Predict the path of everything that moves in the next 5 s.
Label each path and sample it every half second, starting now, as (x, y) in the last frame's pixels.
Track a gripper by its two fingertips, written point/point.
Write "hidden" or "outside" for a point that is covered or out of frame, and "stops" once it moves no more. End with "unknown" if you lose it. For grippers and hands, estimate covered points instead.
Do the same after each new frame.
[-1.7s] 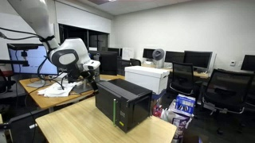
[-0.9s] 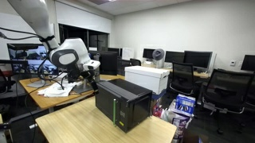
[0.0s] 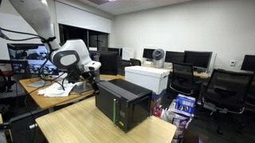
black microwave door: (106, 103) (106, 103) (106, 103) (106, 103) (106, 103) (106, 103) (102, 105) (96, 107) (91, 107) (86, 107) (89, 108)
gripper: (98, 94)/(94, 89) (105, 101)/(101, 95) (114, 109)/(110, 103) (118, 108)/(113, 103) (118, 109)/(114, 106) (117, 110)/(115, 109) (114, 110)/(112, 109) (96, 115)/(94, 114) (69, 122)/(66, 118) (68, 112)/(63, 108) (73, 94)/(69, 90)

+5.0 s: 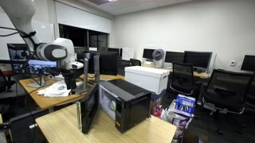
black microwave door: (89, 108) (89, 108) (89, 108) (89, 108) (84, 106) (77, 103) stops
gripper: (73, 94)/(69, 90) (86, 88)/(83, 83) (102, 96)/(100, 89) (100, 106)/(98, 102) (87, 103)/(86, 103) (89, 106)/(89, 106) (96, 113)/(94, 112) (104, 118)/(100, 114) (109, 115)/(102, 110) (106, 115)/(98, 110) (102, 116)/(95, 111)

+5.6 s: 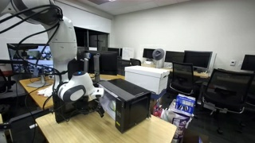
gripper: (102, 116)/(95, 111) (107, 111)/(100, 107) (106, 107)/(98, 104) (107, 107)/(99, 104) (105, 113)/(97, 111) (105, 116)/(97, 114) (107, 116)/(99, 114) (112, 109)/(105, 107) (115, 105)/(108, 103) stops

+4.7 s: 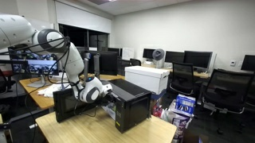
gripper: (116, 104)/(109, 103) (115, 105)/(107, 103) (110, 107)/(102, 105) (106, 113)/(97, 111) (109, 110)/(100, 112) (103, 109)/(94, 114) (105, 105)/(97, 111) (108, 105)/(101, 110) (111, 101)/(105, 105) (113, 101)/(107, 105) (114, 100)/(107, 104)

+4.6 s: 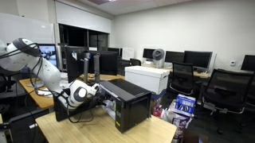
black microwave door: (76, 102) (78, 101) (79, 101) (82, 100) stops
green and silver packet: (116, 106) hidden hidden hidden hidden hidden hidden hidden (115, 107) (106, 110) (102, 114)
gripper: (113, 101)/(106, 105) (115, 100)/(109, 104) (122, 100)/(115, 105) (121, 102)/(113, 107) (120, 103)/(115, 107) (120, 104)/(117, 106) (119, 105)/(118, 106) (118, 105)/(117, 106) (112, 104)/(111, 105) (100, 113)/(100, 113) (94, 118)/(94, 118)

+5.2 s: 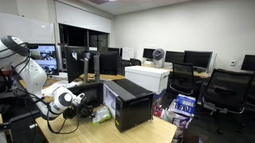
green and silver packet: (101, 115) (102, 115) (100, 115) (97, 119) (97, 119) (97, 119) (97, 119) (97, 119) (98, 121) (98, 124) (100, 131)
gripper: (94, 117)/(94, 117) (95, 114)/(95, 114) (95, 110)/(95, 110) (94, 107)/(94, 107) (93, 104)/(91, 105) (94, 108)/(90, 108) (96, 112)/(96, 112) (97, 117)/(97, 117) (99, 118)/(98, 118) (99, 122)/(99, 122) (101, 126)/(101, 126)

